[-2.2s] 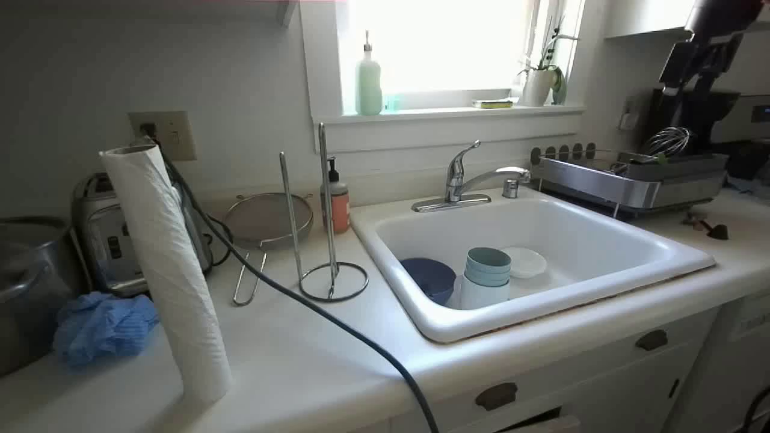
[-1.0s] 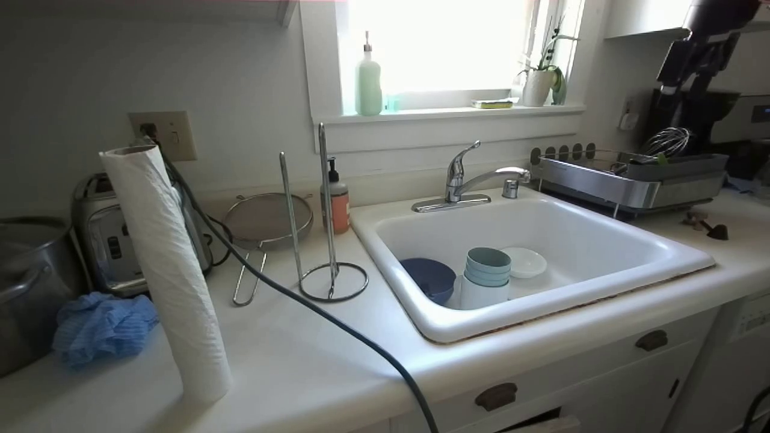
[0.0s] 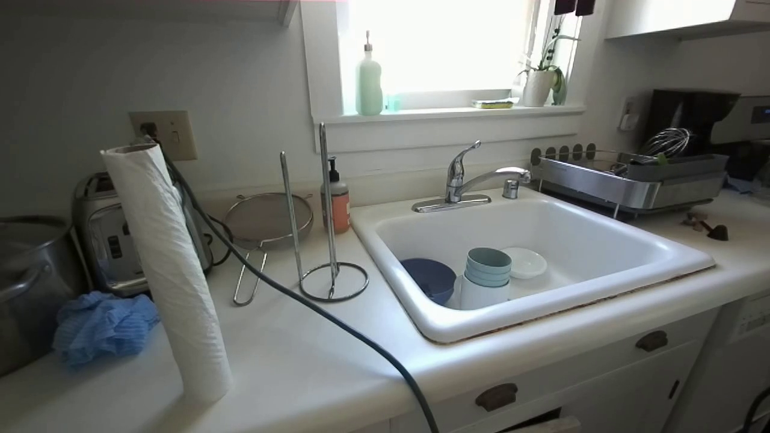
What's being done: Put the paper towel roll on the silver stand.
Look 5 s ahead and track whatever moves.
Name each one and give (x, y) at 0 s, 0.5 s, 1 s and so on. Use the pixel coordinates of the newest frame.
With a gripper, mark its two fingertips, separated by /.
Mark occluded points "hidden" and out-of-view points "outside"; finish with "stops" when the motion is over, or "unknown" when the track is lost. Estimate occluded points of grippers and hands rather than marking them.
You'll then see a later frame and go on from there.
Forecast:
white paper towel roll: (170, 272) (170, 272) (170, 272) (170, 272) (170, 272) (170, 272) (170, 272) (170, 272) (173, 271) (177, 269) (221, 246)
gripper: (585, 14)/(565, 14) (526, 5)/outside (515, 9)/outside (474, 20)/(463, 1) (353, 95)/(290, 78) (269, 127)/(153, 105) (245, 147)/(152, 140) (236, 127)/(163, 117) (214, 150)/(141, 139) (192, 161)/(159, 156) (208, 146)/(207, 146)

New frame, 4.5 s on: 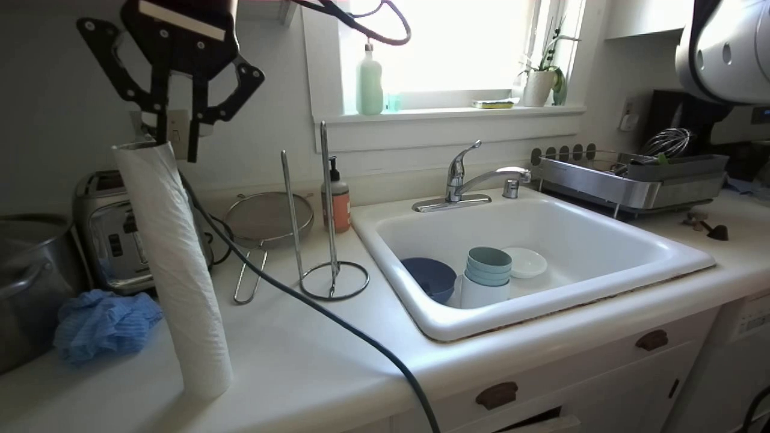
white paper towel roll: (177, 269) (224, 244) (368, 165) (505, 86) (503, 64) (433, 41) (362, 18) (345, 25) (346, 34) (349, 39) (342, 40)
gripper: (191, 161)/(162, 157) (213, 141)/(212, 141) outside outside outside outside outside outside outside outside outside

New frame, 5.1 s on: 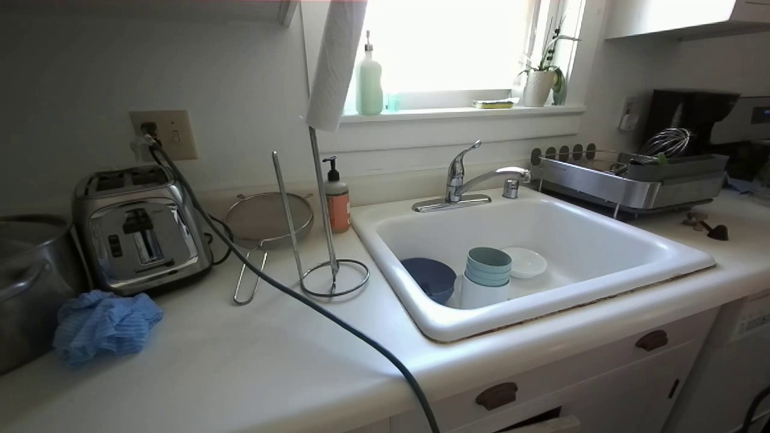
white paper towel roll: (340, 40) (323, 42) (326, 41) (347, 40) (348, 37) (350, 36) (349, 36) (341, 46) (334, 102) (327, 158) (321, 198)

